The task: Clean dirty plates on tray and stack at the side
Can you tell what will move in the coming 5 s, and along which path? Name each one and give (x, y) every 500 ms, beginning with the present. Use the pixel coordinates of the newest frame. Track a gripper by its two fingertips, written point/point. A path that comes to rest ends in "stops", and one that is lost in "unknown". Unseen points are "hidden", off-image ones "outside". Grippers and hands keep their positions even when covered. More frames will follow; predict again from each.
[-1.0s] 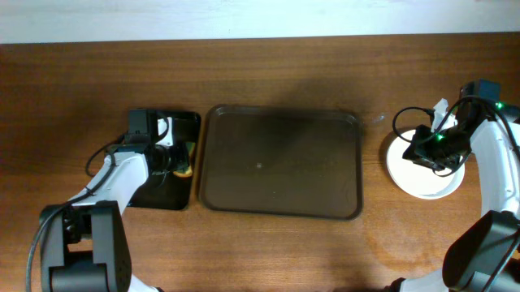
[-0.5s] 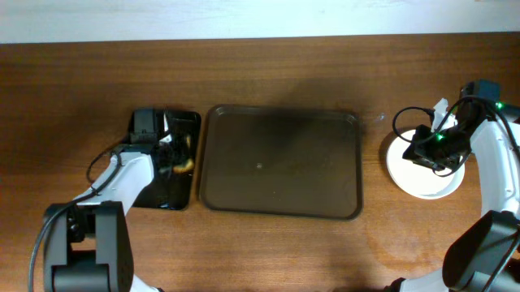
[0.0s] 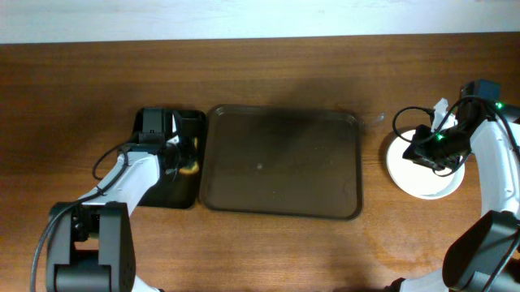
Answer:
robot's left gripper: (189, 155)/(189, 155) (200, 149)/(200, 149) (173, 156)/(194, 154) (190, 154)/(190, 154) (192, 158)/(192, 158) (179, 157)/(191, 155) (157, 185)/(189, 182) (134, 197)/(179, 191) stops
robot's right gripper: (403, 156)/(412, 160) (403, 157)/(412, 160) (377, 158)/(397, 164) (377, 158)/(397, 163) (377, 158)/(397, 163) (376, 158)/(397, 163) (351, 158)/(388, 159) (374, 180)/(419, 177) (375, 175)/(421, 172) (367, 176)/(411, 170) (362, 183)/(405, 178)

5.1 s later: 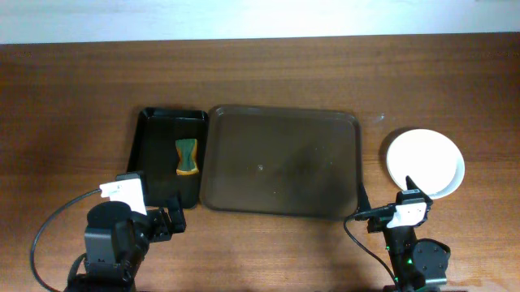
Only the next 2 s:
robot's left gripper: (134, 198)/(179, 192) (127, 200)/(171, 191) (135, 187)/(178, 185) stops

